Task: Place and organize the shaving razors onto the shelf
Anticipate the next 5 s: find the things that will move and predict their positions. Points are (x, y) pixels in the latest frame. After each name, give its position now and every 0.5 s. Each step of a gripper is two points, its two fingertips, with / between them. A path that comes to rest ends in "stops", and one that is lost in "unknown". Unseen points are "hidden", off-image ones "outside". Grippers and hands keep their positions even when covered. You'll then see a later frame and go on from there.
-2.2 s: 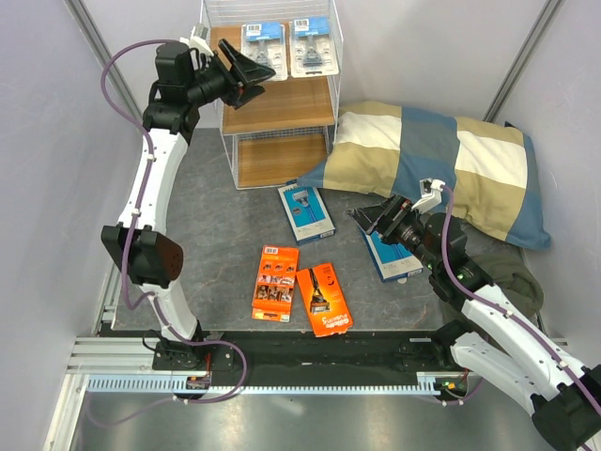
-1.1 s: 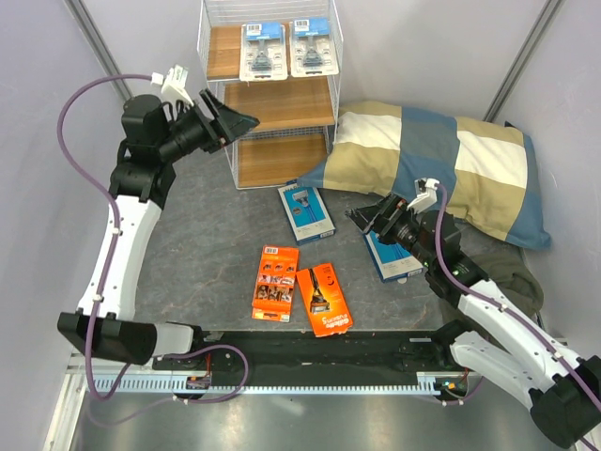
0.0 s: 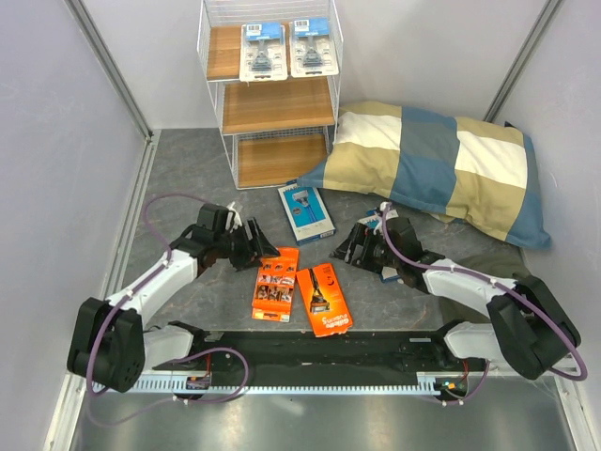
orange razor pack with razor picture: (324, 300) (324, 300) (319, 302) (313, 305) (308, 309) (308, 313) (319, 311) (332, 306) stops
orange razor pack with barcode and small photos: (275, 284) (275, 284) (275, 283) (276, 280) (278, 275) (282, 273) (288, 276) (294, 280) stops
robot's left gripper: (262, 263)/(278, 254) (254, 282)/(269, 272) (252, 292)/(267, 281) (257, 288)/(269, 278) (263, 273)/(271, 267) (270, 264)/(270, 264) (274, 267)/(274, 267) (275, 280)/(275, 280) (277, 279)/(277, 279) (284, 295)/(300, 293) (315, 313)/(327, 313)
robot's right gripper: (331, 255)/(352, 262) (305, 266)/(325, 268) (281, 283)/(303, 283) (273, 284)/(295, 284) (273, 283)/(295, 283) (275, 284)/(298, 284) (286, 284)/(309, 283) (294, 271)/(317, 271) (299, 268)/(324, 267) (318, 266)/(344, 266) (324, 264)/(350, 264)

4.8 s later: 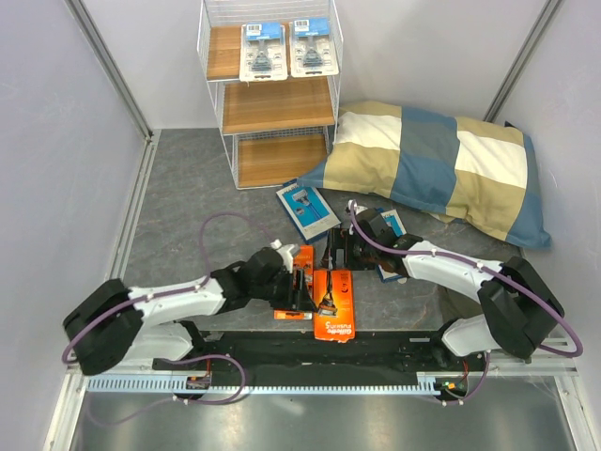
orange razor pack with razor picture: (333, 305) (340, 303) (343, 302) (325, 282) (314, 271) (320, 263) (325, 240) (341, 196) (340, 187) stops
robot's left gripper: (303, 308)/(316, 309) (321, 313)/(328, 313) (327, 307)/(327, 307) (307, 286)/(307, 286) (295, 278)/(295, 278) (303, 273)/(304, 273) (297, 256)/(315, 254) (299, 231)/(314, 229) (318, 220)/(325, 221) (330, 216)/(330, 216) (331, 217)/(331, 217)
robot's right gripper: (321, 265)/(347, 265) (326, 262)/(352, 262) (329, 261)/(355, 262) (330, 256)/(355, 256) (319, 262)/(337, 263) (320, 258)/(325, 258) (324, 237)/(329, 237) (343, 191)/(345, 194) (342, 181)/(343, 183) stops

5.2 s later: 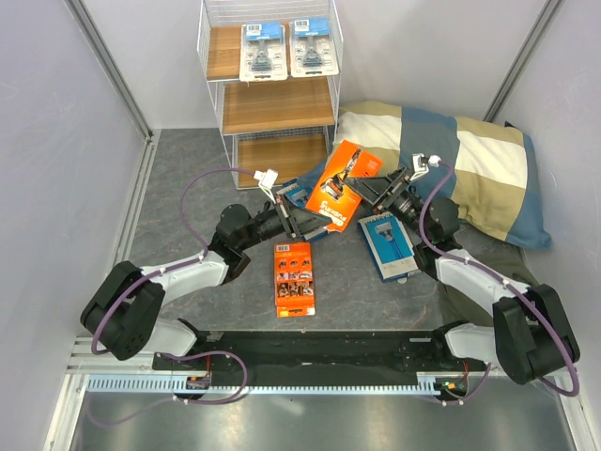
orange razor pack with razor picture: (344, 185) (334, 180) (311, 162) (287, 143) (275, 115) (267, 96) stops
robot's left gripper: (331, 218)/(331, 218) (323, 212)/(323, 212) (301, 199)/(302, 198) (284, 175)/(285, 174) (275, 148)/(275, 147) (271, 118)/(272, 117) (270, 126)/(272, 120) (269, 133)/(273, 118) (268, 131)/(275, 114) (267, 151)/(275, 135) (263, 201)/(274, 187)
robot's right gripper: (346, 179)/(347, 186) (350, 184)/(356, 190) (353, 186)/(360, 192) (355, 188)/(362, 194) (356, 192)/(363, 200) (358, 196)/(366, 203) (360, 198)/(368, 206) (360, 201)/(368, 210) (360, 203)/(368, 212) (358, 205)/(367, 213) (355, 214)/(364, 224)

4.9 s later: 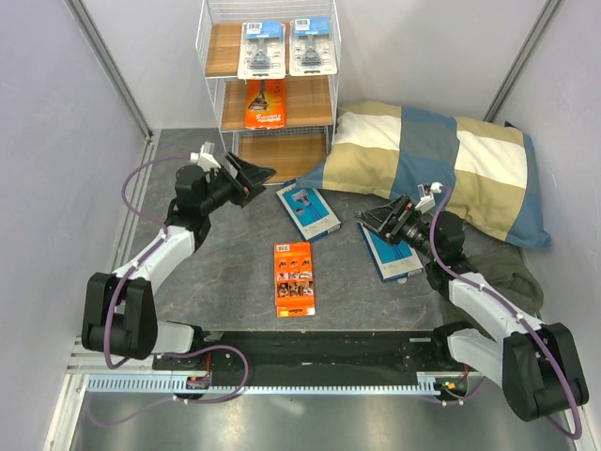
orange razor pack with barcode and small photos: (294, 279) (294, 279) (294, 279) (294, 279) (294, 279) (297, 278) (300, 279) (300, 279) (301, 277) (303, 279) (302, 296)
blue razor box: (308, 211) (308, 211) (308, 211) (308, 211) (308, 211) (308, 211) (308, 211) (308, 211) (303, 208) (287, 209) (287, 209)
robot's left gripper: (265, 186)/(274, 172) (260, 247)/(272, 235) (265, 295)/(277, 286) (267, 305)/(278, 296) (273, 309)/(283, 301) (278, 307)/(288, 299) (284, 297)/(288, 294) (275, 303)/(285, 295) (288, 291)/(302, 280) (297, 297)/(308, 289) (292, 313)/(305, 306)
robot's right gripper: (355, 213)/(364, 223) (354, 218)/(363, 227) (353, 220)/(362, 230) (352, 221)/(361, 231) (352, 221)/(361, 231) (352, 222)/(360, 232) (349, 227)/(358, 238) (321, 260)/(335, 265) (301, 264)/(316, 267) (301, 262)/(310, 265) (302, 286)/(315, 284)

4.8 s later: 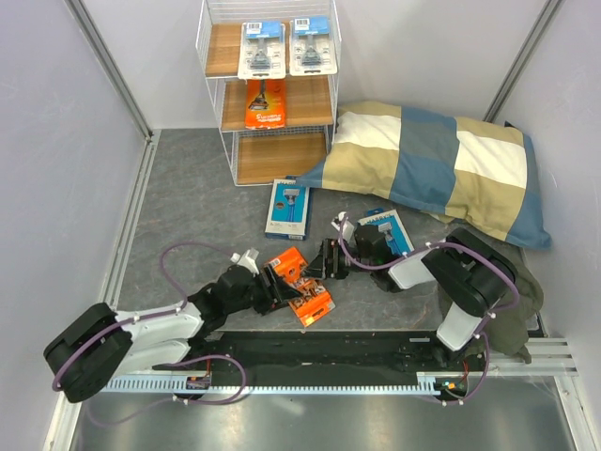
orange razor pack with barcode and small photos: (300, 287) (306, 314) (308, 323) (299, 318) (295, 312) (311, 314) (322, 309) (323, 276) (340, 236) (355, 201) (356, 195)
robot's left gripper: (288, 302)/(300, 293) (294, 333)/(309, 327) (297, 332)/(312, 324) (302, 322)/(306, 320) (293, 315)/(297, 314) (312, 318)/(316, 319) (323, 315)/(326, 316) (297, 275)/(318, 274) (307, 250)/(328, 245) (326, 220)/(340, 216) (341, 221)/(347, 219)
robot's right gripper: (302, 277)/(315, 276) (308, 309)/(322, 307) (313, 322)/(326, 321) (315, 325)/(328, 323) (320, 298)/(336, 296) (314, 295)/(324, 291) (319, 293)/(320, 291) (322, 260)/(324, 259) (344, 213)/(346, 215) (363, 184)/(363, 188) (365, 177)/(364, 180)

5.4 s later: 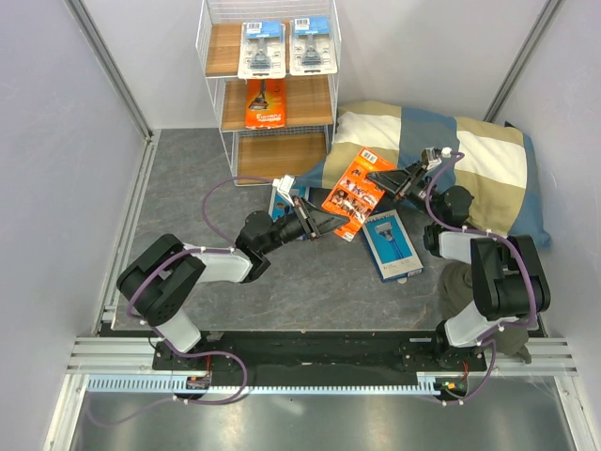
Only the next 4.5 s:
orange razor pack with barcode and small photos: (358, 194) (349, 197) (329, 190) (298, 175) (305, 149) (312, 126) (310, 113) stops
robot's left gripper: (348, 219)/(349, 218) (345, 222)/(346, 222) (320, 213)/(321, 213) (297, 200)/(298, 199) (302, 178)/(304, 177) (312, 147)/(314, 146) (315, 138)/(316, 137) (317, 125)/(318, 123) (314, 136)/(321, 120) (311, 143)/(318, 131)
robot's right gripper: (367, 175)/(366, 179) (368, 175)/(368, 184) (368, 184)/(375, 192) (367, 195)/(376, 202) (367, 197)/(376, 204) (367, 200)/(376, 207) (367, 204)/(377, 211) stops

